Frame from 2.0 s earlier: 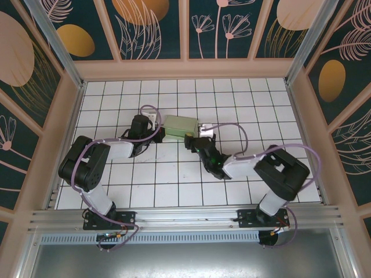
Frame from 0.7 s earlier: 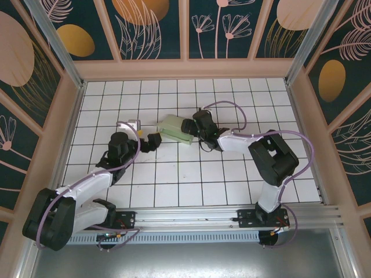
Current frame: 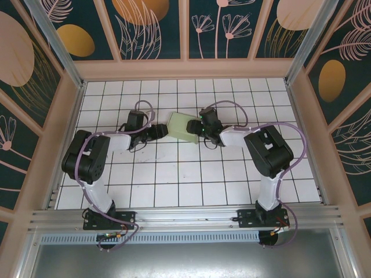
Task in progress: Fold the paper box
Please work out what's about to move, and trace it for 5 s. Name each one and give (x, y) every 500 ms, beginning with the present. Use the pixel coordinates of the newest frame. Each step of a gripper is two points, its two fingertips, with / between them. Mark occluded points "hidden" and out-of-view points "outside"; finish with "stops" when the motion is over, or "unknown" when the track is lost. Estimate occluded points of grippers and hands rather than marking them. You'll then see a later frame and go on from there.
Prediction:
light green paper box: (184, 127) (190, 123) (188, 123) (186, 123) (187, 120) (190, 116) (193, 112) (196, 109) (198, 108) (198, 110) (198, 112)
robot's left gripper: (160, 133)/(167, 130) (167, 132)/(177, 130) (168, 126)/(174, 124) (170, 125)/(171, 125) (168, 125)/(168, 125) (168, 126)/(169, 125) (158, 114)/(173, 117) (166, 106)/(183, 121) (174, 112)/(185, 126) (177, 111)/(187, 122) (182, 116)/(187, 121)
robot's right gripper: (190, 126)/(202, 129) (197, 119)/(208, 122) (199, 122)/(210, 125) (200, 118)/(210, 123) (197, 119)/(205, 124) (195, 117)/(198, 120) (202, 112)/(205, 115) (212, 101)/(215, 104) (215, 102)/(217, 105) (213, 108)/(215, 112) (212, 109)/(214, 113)

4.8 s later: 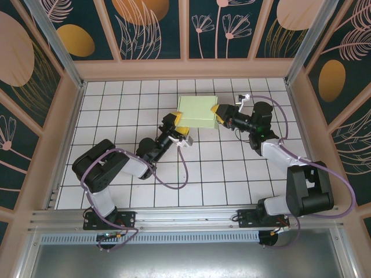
light green paper box: (198, 112) (199, 111) (195, 110) (191, 125) (190, 135) (191, 137) stops
robot's left gripper: (181, 114)/(187, 122) (183, 117)/(186, 121) (180, 116)/(184, 121) (177, 128)/(181, 133) (176, 140)/(179, 145) (178, 141)/(180, 146) stops
robot's right gripper: (212, 109)/(214, 113) (213, 108)/(215, 113) (225, 108)/(232, 112) (222, 114)/(233, 111) (205, 121)/(215, 114) (201, 125)/(205, 121) (206, 127)/(206, 126) (208, 127)/(212, 123) (206, 128)/(209, 125) stops

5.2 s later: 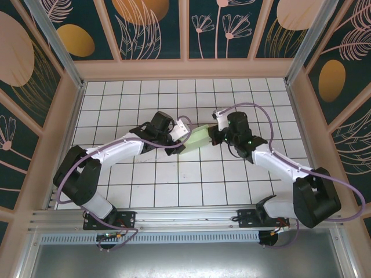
robot's left gripper: (180, 141)/(183, 146) (181, 141)/(184, 146) (179, 140)/(185, 147) (177, 131)/(187, 141) (167, 136)/(174, 140) (169, 141)/(173, 143) (174, 139)/(175, 140) (176, 139)/(177, 139) (178, 138)/(180, 138) (179, 142)/(181, 142) (178, 143)/(186, 142)
robot's right gripper: (209, 129)/(209, 129) (210, 130)/(210, 130) (210, 132)/(210, 132) (209, 134)/(209, 134) (209, 132)/(209, 132) (209, 133)/(209, 133) (209, 133)/(209, 133) (210, 133)/(210, 133) (212, 132)/(212, 132) (213, 135)/(213, 135) (212, 136)/(212, 136)

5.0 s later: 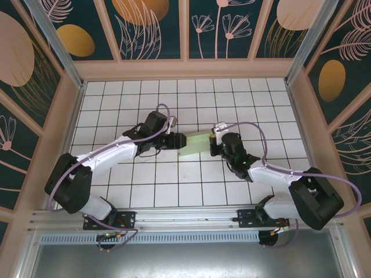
robot's left gripper: (178, 143)/(186, 142) (175, 138)/(185, 136) (172, 138)/(181, 135) (175, 144)/(182, 142) (178, 143)/(184, 142) (179, 143)/(184, 142) (180, 143)/(183, 142) (173, 146)/(185, 144) (178, 145)/(184, 144) (175, 117)/(192, 125) (199, 125)/(210, 138)
robot's right gripper: (212, 136)/(212, 136) (211, 137)/(211, 137) (209, 137)/(209, 137) (210, 137)/(210, 137) (204, 136)/(217, 129) (203, 134)/(215, 131) (210, 134)/(213, 134) (206, 135)/(212, 134) (207, 133)/(211, 132) (208, 128)/(222, 127) (223, 130)/(238, 131)

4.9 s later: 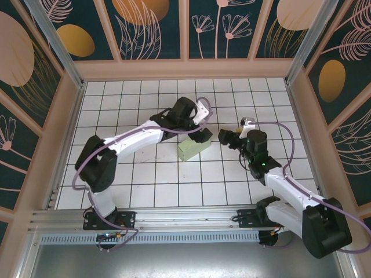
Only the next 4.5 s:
light green paper box: (194, 146) (194, 146) (190, 143) hidden (170, 136) stops
robot's left gripper: (197, 119)/(209, 132) (201, 135)/(207, 143) (198, 133)/(202, 139) (175, 118)/(180, 123) (173, 118)/(187, 132) (147, 106)/(167, 110) (107, 123)/(129, 122) (102, 125)/(123, 123) (100, 127)/(121, 124) (100, 127)/(120, 124)
robot's right gripper: (222, 129)/(237, 130) (223, 134)/(238, 135) (223, 135)/(237, 136) (222, 134)/(237, 135) (223, 134)/(237, 135) (225, 127)/(242, 127) (248, 124)/(268, 127) stops

